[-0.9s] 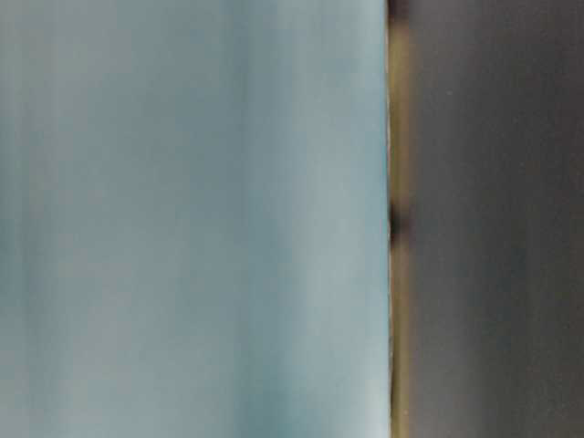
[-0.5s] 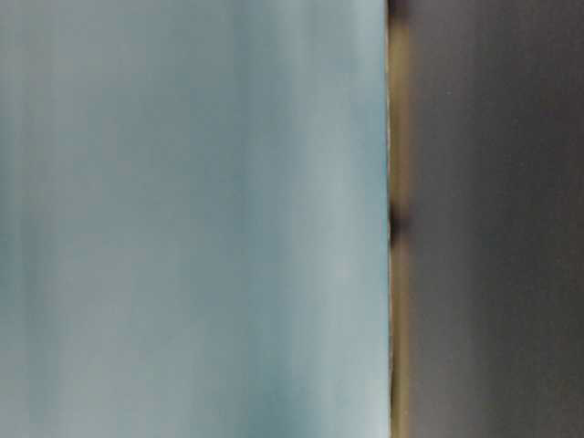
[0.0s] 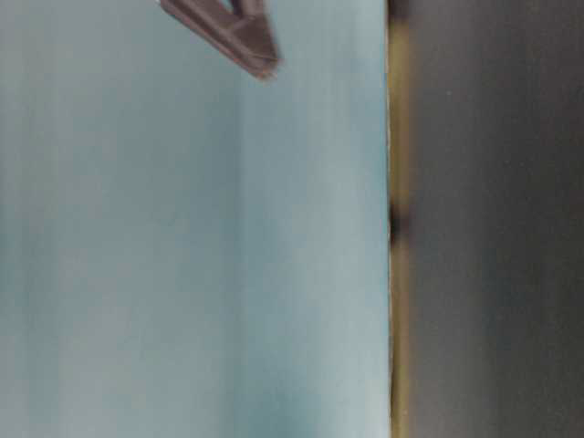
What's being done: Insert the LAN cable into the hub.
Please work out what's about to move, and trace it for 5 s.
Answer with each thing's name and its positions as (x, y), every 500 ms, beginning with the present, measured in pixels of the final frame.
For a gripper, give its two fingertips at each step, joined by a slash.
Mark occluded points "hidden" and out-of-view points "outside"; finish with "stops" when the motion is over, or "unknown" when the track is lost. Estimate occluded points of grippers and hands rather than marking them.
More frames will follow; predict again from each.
blue LAN cable: hidden hidden hidden hidden hidden hidden hidden hidden (554, 131) (556, 140) (564, 156)
left gripper: outside outside outside (582, 371)/(582, 385) (582, 366)/(582, 396) (574, 361)/(582, 378) (566, 355)/(582, 362) (559, 351)/(582, 358) (553, 349)/(582, 357) stops
right gripper: (266, 80)/(276, 70) (387, 120)/(410, 107) (427, 119)/(457, 104) (442, 111)/(475, 93) (465, 108)/(496, 87) (531, 128)/(545, 107) (582, 142)/(582, 126) (570, 159)/(576, 154) (551, 194)/(566, 191) (554, 205)/(570, 202) (562, 214)/(577, 210)

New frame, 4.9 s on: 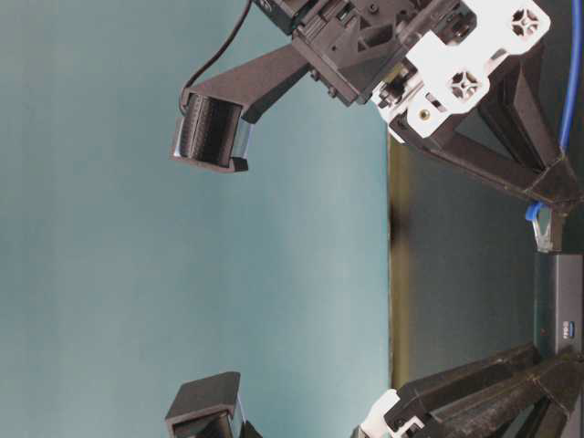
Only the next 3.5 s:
blue LAN cable: (563, 148) (568, 191) (570, 222) (575, 229) (577, 225) (578, 230) (578, 231) (572, 242)
grey USB hub: (560, 339) (566, 344) (566, 335) (571, 335) (559, 327) (568, 331) (562, 326) (566, 337)
left gripper: (549, 345)/(582, 356) (554, 349)/(582, 354) (554, 339)/(582, 345) (566, 341)/(582, 352) (554, 327)/(582, 336) (565, 332)/(582, 342) (557, 317)/(582, 330) (561, 327)/(582, 338)
right gripper: (559, 213)/(576, 209) (571, 220)/(582, 216) (582, 215)/(582, 211) (582, 219)/(582, 214) (582, 214)/(582, 209) (582, 225)/(582, 221) (582, 229)/(582, 224) (582, 240)/(582, 236)

